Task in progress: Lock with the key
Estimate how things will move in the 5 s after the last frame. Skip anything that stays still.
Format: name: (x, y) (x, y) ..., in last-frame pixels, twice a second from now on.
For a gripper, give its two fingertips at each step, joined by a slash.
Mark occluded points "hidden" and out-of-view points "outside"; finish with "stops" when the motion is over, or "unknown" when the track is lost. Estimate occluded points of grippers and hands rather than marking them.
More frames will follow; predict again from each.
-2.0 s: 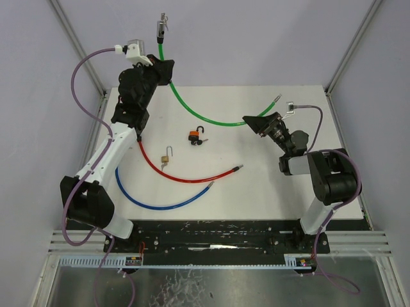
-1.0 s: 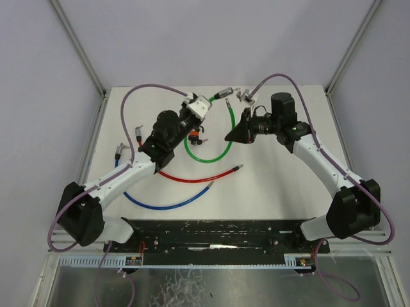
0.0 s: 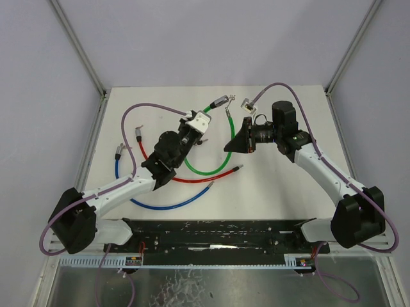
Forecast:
silver cable lock keys: (231, 100) (233, 101) (235, 101) (237, 104) (237, 105) (235, 105) (234, 104) (236, 106) stops

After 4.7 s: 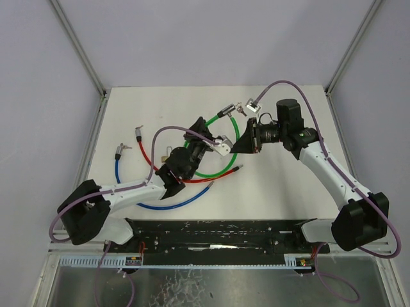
green cable lock: (211, 143) (210, 140) (211, 141) (213, 141) (212, 140) (212, 139) (211, 137) (211, 137) (211, 135) (211, 134) (199, 129)
silver cable lock keys: (241, 109) (236, 105) (238, 107) (239, 110) (240, 109) (241, 109) (242, 108) (242, 108) (242, 108) (245, 107) (233, 104)
robot's left gripper: (205, 120)/(206, 121) (203, 121)/(204, 122) (207, 126)/(208, 127) (207, 126)/(211, 129) (204, 122)/(214, 132) (196, 119)/(214, 132) (210, 131)/(222, 139) (230, 134)/(238, 136) (235, 126)/(240, 125) (240, 123)/(241, 123) (232, 123)/(233, 123)
robot's right gripper: (229, 150)/(230, 149) (230, 148)/(231, 147) (231, 150)/(231, 149) (230, 147)/(231, 146) (229, 145)/(230, 144) (229, 145)/(230, 144) (229, 145)/(230, 143) (229, 144)/(230, 143) (229, 144)/(230, 143) (230, 144)/(230, 143) (230, 148)/(233, 139)

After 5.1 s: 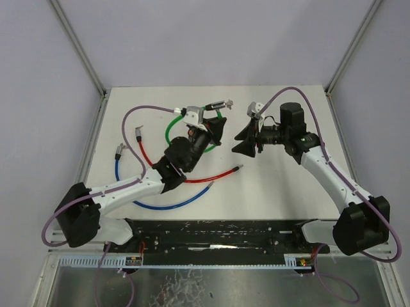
green cable lock: (195, 127) (193, 135) (197, 141) (198, 141) (199, 141) (199, 143) (204, 145) (212, 147) (210, 148) (207, 147) (199, 147)
silver cable lock keys: (229, 104) (234, 130) (236, 146) (237, 148) (237, 150) (237, 150) (241, 145) (247, 143) (246, 143) (242, 143) (237, 146)
robot's left gripper: (224, 118)/(225, 118) (222, 136)/(222, 136) (224, 148)/(225, 149) (225, 150)/(226, 150) (225, 150)/(226, 150) (226, 150)/(226, 151) (229, 150)/(229, 150) (234, 151)/(234, 151) (233, 150)/(233, 151) (228, 149)/(229, 150) (219, 151)/(220, 151)
robot's right gripper: (232, 150)/(234, 139) (243, 146)/(244, 136) (243, 141)/(243, 136) (238, 145)/(238, 142) (235, 148)/(235, 146) (235, 147)/(235, 147) (239, 143)/(239, 143) (246, 143)/(246, 143) (246, 143)/(246, 143) (241, 142)/(241, 142) (234, 146)/(234, 146)

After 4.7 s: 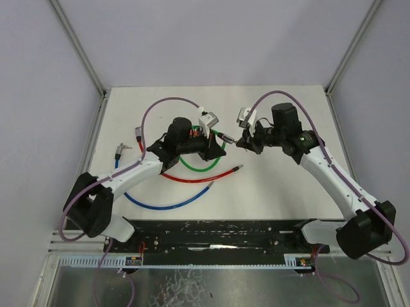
green cable lock: (204, 148) (195, 146) (181, 144) (181, 141) (212, 124) (233, 115) (233, 121) (234, 125) stops
silver cable lock keys: (239, 145) (236, 147) (238, 149) (248, 143) (262, 135) (271, 131) (272, 132) (270, 132) (266, 127) stops
robot's left gripper: (224, 151)/(225, 151) (215, 150)/(215, 151) (198, 143)/(199, 144) (204, 136)/(205, 137) (241, 103)/(241, 103) (242, 105)/(245, 104) (239, 94)/(247, 93) (208, 106)/(222, 112) (176, 138)/(194, 143) (176, 143)/(194, 147) (178, 143)/(195, 147)
robot's right gripper: (238, 144)/(238, 144) (230, 147)/(230, 147) (236, 148)/(236, 148) (248, 142)/(248, 142) (269, 131)/(269, 131) (270, 130)/(270, 130) (270, 132)/(270, 132) (272, 133)/(272, 133) (265, 123)/(265, 123) (262, 120)/(268, 120) (269, 108)/(276, 105)

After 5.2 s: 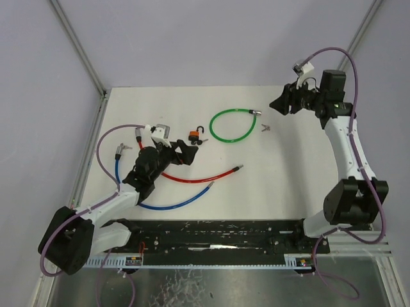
orange padlock: (195, 134) (195, 134) (195, 134) hidden hidden hidden (195, 134) (198, 139) (219, 159) (226, 166) (229, 170)
black padlock keys: (199, 142) (199, 142) (199, 142) (199, 142) (199, 142) (199, 142) (197, 144) (191, 158) (205, 173) (211, 176) (212, 178)
robot's left gripper: (180, 143)/(197, 146) (181, 144)/(199, 143) (184, 133)/(202, 135) (184, 130)/(199, 132) (184, 132)/(199, 133) (187, 133)/(197, 134) (189, 133)/(196, 134) (194, 135)/(201, 138) (219, 155)/(223, 162) (226, 162)/(228, 170) (230, 166)/(231, 174)
robot's right gripper: (270, 105)/(277, 101) (260, 133)/(266, 128) (260, 132)/(266, 126) (259, 133)/(265, 126) (259, 133)/(265, 126) (259, 133)/(265, 127) (259, 133)/(265, 127) (258, 135)/(264, 127) (250, 167)/(250, 146) (249, 174)/(246, 158) (243, 177)/(240, 165)

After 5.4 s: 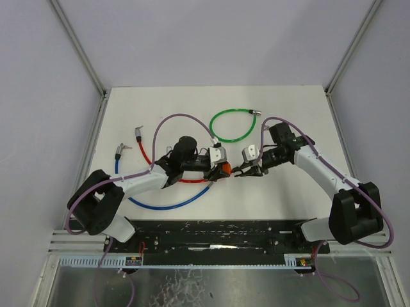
robot's left gripper: (230, 166)/(231, 175) (230, 166)/(231, 175) (230, 166)/(231, 174) (223, 156)/(228, 175) (222, 160)/(227, 177) (230, 163)/(232, 174) (230, 168)/(231, 175) (231, 170)/(231, 174) (228, 168)/(229, 171) (224, 169)/(225, 173) (222, 169)/(223, 173)
robot's right gripper: (240, 176)/(238, 170) (239, 175)/(237, 171) (238, 171)/(238, 171) (237, 165)/(237, 165) (237, 165)/(237, 165) (237, 167)/(237, 167) (237, 167)/(237, 167) (237, 166)/(237, 166) (233, 165)/(233, 165) (229, 166)/(229, 166) (226, 166)/(226, 166)

